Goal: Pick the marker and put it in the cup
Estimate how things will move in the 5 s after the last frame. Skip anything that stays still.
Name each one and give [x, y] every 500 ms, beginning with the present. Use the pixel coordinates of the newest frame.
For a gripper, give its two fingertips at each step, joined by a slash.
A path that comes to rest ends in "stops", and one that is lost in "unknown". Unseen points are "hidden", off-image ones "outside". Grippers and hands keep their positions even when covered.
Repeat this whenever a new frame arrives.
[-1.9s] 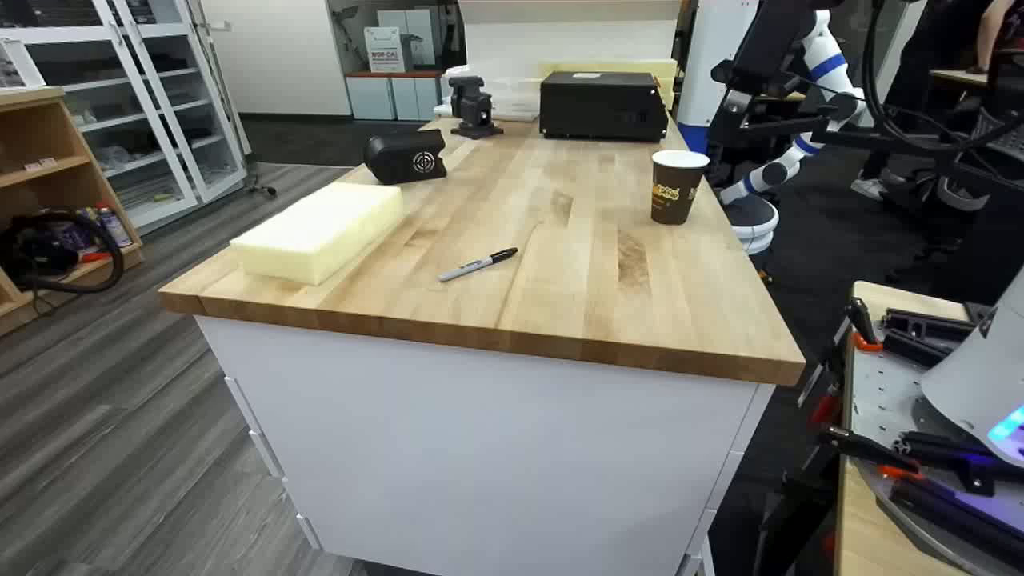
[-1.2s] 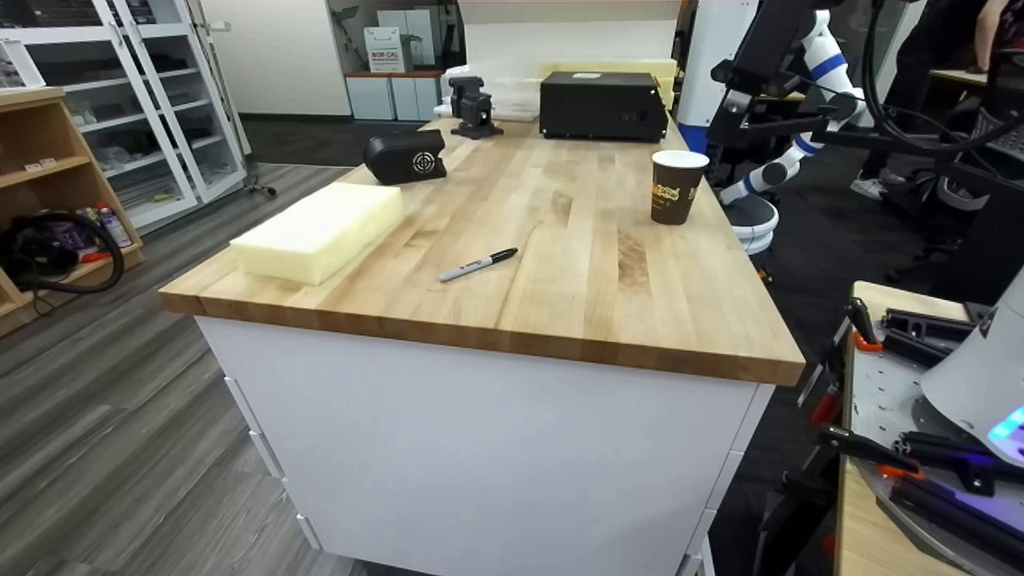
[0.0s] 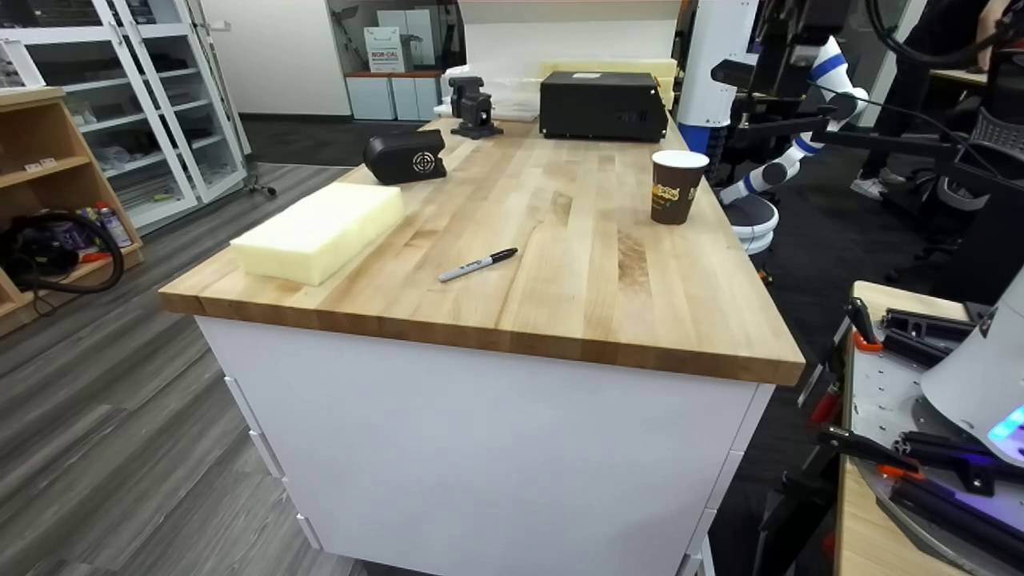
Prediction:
gripper: [759, 88]/[784, 96] [682, 77]/[721, 86] [586, 111]/[622, 124] [517, 122]/[544, 138] [511, 181]/[538, 192] [513, 231]/[545, 244] [499, 238]/[535, 254] [496, 232]/[531, 249] [490, 224]/[521, 243] [493, 241]/[520, 258] [498, 248]/[517, 261]

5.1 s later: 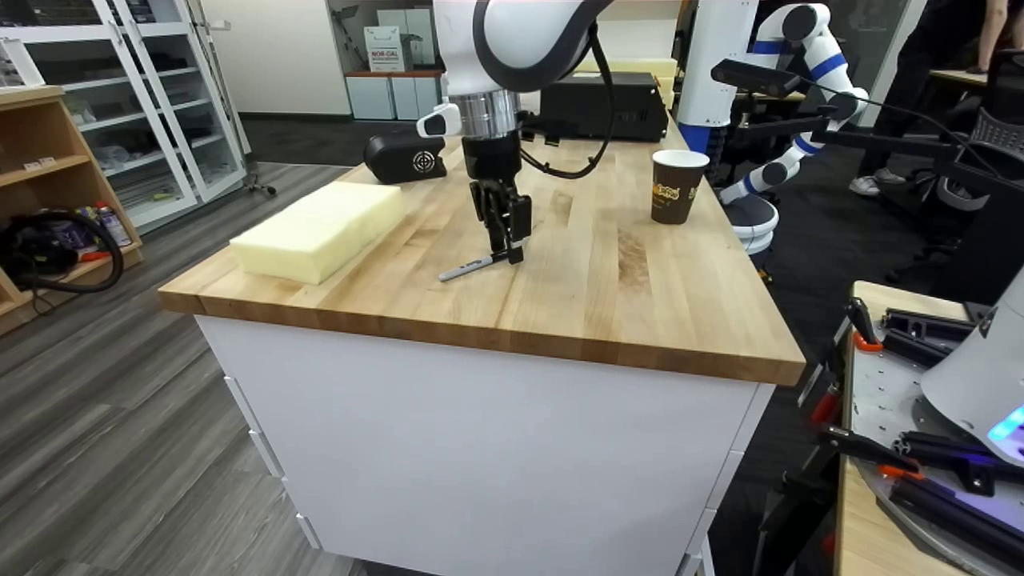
grey marker with black cap: [478, 264] [491, 250] [503, 236] [521, 220] [614, 178] [707, 137] [749, 112] [765, 94] [760, 91] [739, 100] [720, 112]
gripper: [499, 249]/[516, 261] [504, 255]/[508, 258] [511, 255]/[515, 258] [549, 207]/[554, 209] [665, 114]/[670, 115] [766, 102]/[771, 103] [818, 66]/[822, 66] [828, 56]/[831, 57] [800, 65]/[803, 67] [775, 81]/[777, 83] [756, 94]/[758, 96]

